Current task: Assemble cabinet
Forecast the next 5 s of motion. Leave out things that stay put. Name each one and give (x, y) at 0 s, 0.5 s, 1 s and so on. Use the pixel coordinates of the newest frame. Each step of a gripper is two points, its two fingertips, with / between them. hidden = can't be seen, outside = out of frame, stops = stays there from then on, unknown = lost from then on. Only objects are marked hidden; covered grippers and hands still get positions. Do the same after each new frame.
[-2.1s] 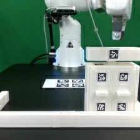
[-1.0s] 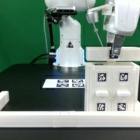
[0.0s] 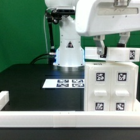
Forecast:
white cabinet top: (112, 54) (114, 55) (112, 55) (112, 56) (113, 56) (114, 56) stops
white cabinet body with doors: (111, 90) (111, 90) (112, 90) (113, 90) stops
gripper: (104, 54)/(119, 51) (102, 54)/(123, 52) (101, 55)/(125, 52) (103, 55)/(123, 53) (106, 56)/(118, 53) (110, 56)/(115, 53) (107, 51)/(116, 48) (106, 49)/(121, 45) (101, 46)/(128, 42) (99, 44)/(127, 41) (104, 42)/(125, 39)

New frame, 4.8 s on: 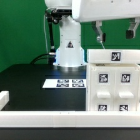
white cabinet top: (114, 56) (114, 56) (114, 56) (114, 56) (114, 56) (114, 57) (114, 57) (114, 57) (111, 58) (112, 58) (114, 58)
gripper: (104, 41)/(127, 39) (107, 42)/(121, 41) (115, 45)/(114, 43) (118, 51)/(115, 48) (115, 56)/(113, 52) (112, 55)/(115, 53) (103, 56)/(120, 53) (101, 55)/(123, 54) (101, 55)/(125, 53) (106, 56)/(122, 54) (110, 56)/(119, 54)

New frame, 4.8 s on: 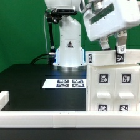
gripper: (109, 56)/(120, 54) (114, 56)/(116, 55) (114, 56)/(116, 55) (110, 46)/(122, 42) (105, 43)/(128, 39) (101, 45)/(129, 39) (106, 46)/(130, 41) (107, 46)/(122, 43) (112, 46)/(117, 44) (113, 55)/(117, 52) (111, 58)/(116, 55)

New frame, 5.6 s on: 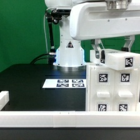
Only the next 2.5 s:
gripper: (103, 58)/(122, 56) (101, 58)/(125, 56) (102, 58)/(125, 57) (105, 58)/(123, 57) (113, 57)/(116, 58) (115, 57)/(116, 58)

